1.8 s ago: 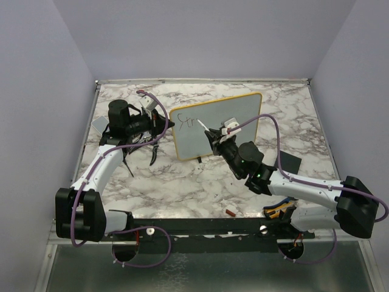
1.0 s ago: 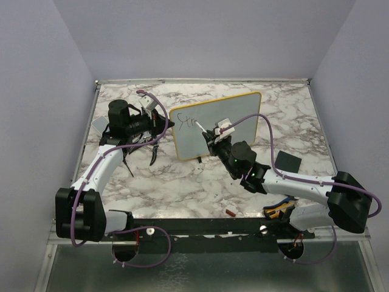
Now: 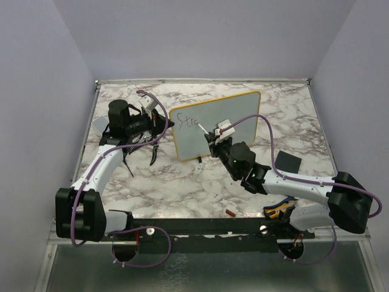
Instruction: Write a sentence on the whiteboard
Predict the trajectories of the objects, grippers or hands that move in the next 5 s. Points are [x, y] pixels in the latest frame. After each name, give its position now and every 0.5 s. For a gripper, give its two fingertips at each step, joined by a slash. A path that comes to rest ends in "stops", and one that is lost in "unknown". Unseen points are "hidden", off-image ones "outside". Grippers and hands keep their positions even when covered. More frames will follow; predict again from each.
white marker pen: [209, 134] [209, 131] [211, 129] [214, 128] [213, 130] [211, 133] [211, 134] [211, 131] [213, 130] [214, 132] [216, 133]
robot's right gripper: [207, 132]/[208, 132] [207, 129]/[208, 128] [207, 128]/[208, 128] [213, 126]/[214, 125] [210, 128]/[211, 127] [209, 129]/[210, 129] [209, 132]/[210, 132] [209, 129]/[210, 128] [211, 126]/[212, 126] [212, 133]/[213, 132] [215, 129]/[217, 129]

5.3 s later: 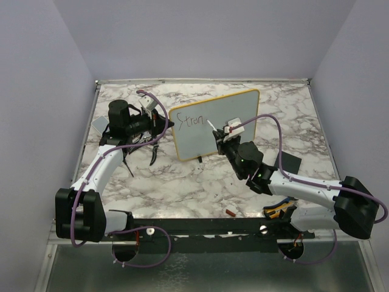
white marker pen: [217, 131] [217, 128] [214, 130] [216, 129] [217, 129] [217, 128] [217, 134] [216, 136] [217, 136] [222, 132] [226, 129]
robot's right gripper: [215, 130]/[216, 129] [215, 125]/[216, 125] [212, 127]/[213, 127] [215, 127]/[216, 127] [216, 126]/[217, 126] [216, 126]/[217, 125] [216, 133]/[217, 132] [213, 136]/[214, 135] [218, 129]/[219, 129] [227, 126]/[228, 125] [222, 128]/[223, 128]

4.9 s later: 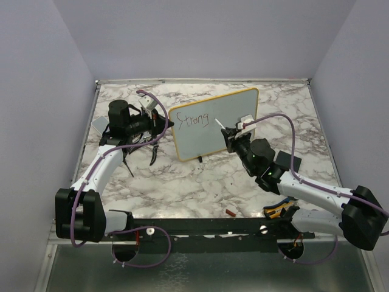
white marker pen: [226, 130] [227, 128] [228, 126] [226, 125] [226, 129] [227, 132] [229, 126] [229, 121] [228, 123] [228, 130] [229, 129]
robot's right gripper: [223, 128]/[224, 128] [224, 127]/[225, 127] [228, 124]/[229, 123] [223, 123]/[224, 122] [224, 126]/[225, 125] [225, 130]/[226, 130] [228, 128]/[229, 127] [227, 119]/[228, 119] [227, 120]/[228, 120] [227, 129]/[228, 129] [227, 130]/[228, 130]

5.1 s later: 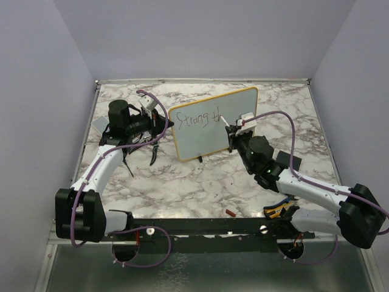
white marker pen: [230, 127] [231, 127] [233, 127] [236, 126] [232, 125] [233, 125] [234, 131] [234, 124] [236, 124] stops
robot's right gripper: [228, 125]/[230, 125] [230, 124]/[232, 123] [230, 129]/[231, 129] [233, 124]/[234, 124] [231, 122]/[232, 122] [232, 124]/[233, 124] [233, 131]/[234, 130] [233, 120]/[234, 120] [238, 120]/[239, 120] [239, 122]/[240, 121] [236, 123]/[237, 123]

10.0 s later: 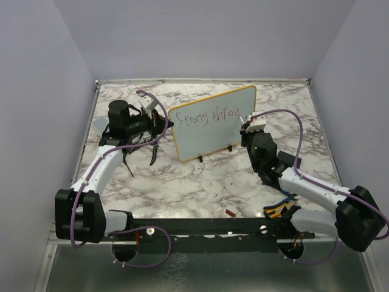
white marker pen: [245, 127] [249, 123] [249, 120] [247, 119] [248, 121] [248, 123] [247, 127] [247, 126] [250, 121] [252, 116] [254, 111]
robot's right gripper: [245, 125]/[246, 125] [247, 121]/[249, 121] [248, 115]/[249, 115] [245, 118]/[247, 118] [247, 120]/[248, 119] [247, 120]/[248, 119] [245, 126]/[246, 126] [243, 126]/[244, 126] [253, 118]/[255, 118] [255, 107]/[256, 107] [253, 110]/[254, 109]

